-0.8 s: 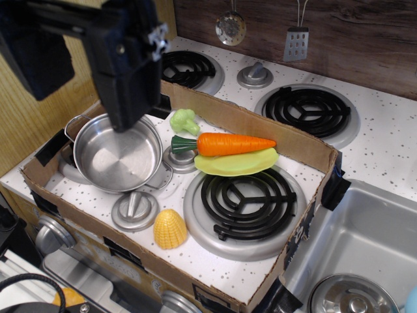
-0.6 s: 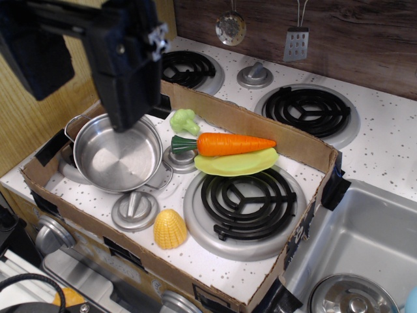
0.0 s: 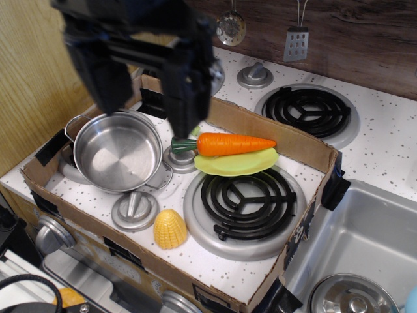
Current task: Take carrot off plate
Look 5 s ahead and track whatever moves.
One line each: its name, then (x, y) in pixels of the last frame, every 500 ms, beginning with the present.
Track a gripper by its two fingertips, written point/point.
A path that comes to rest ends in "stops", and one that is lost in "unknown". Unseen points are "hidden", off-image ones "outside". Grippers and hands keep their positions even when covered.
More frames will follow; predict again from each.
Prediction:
orange toy carrot with green top: (224, 143) (224, 143) (224, 143) (224, 143) (224, 143) (224, 143) (223, 144) (222, 145) (222, 143) (244, 127) (238, 155)
black robot gripper: (114, 109)/(186, 133) (179, 124)/(233, 146) (208, 112)/(244, 133) (212, 108)/(230, 128) (217, 118)/(231, 138) (220, 122)/(233, 143) (215, 130)/(228, 152) (209, 139)/(220, 161) (208, 139)/(215, 157) (237, 123)/(248, 138) (231, 155)/(250, 171)

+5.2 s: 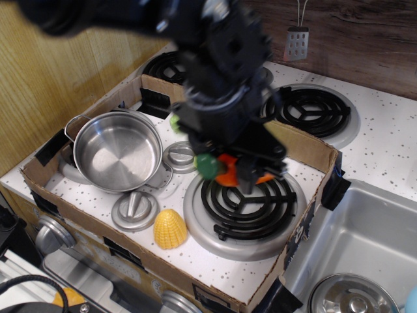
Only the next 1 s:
orange toy carrot with green top: (232, 171) (228, 216) (240, 218)
black robot gripper: (223, 173)/(246, 190) (218, 220)/(244, 237) (226, 218)/(253, 235)

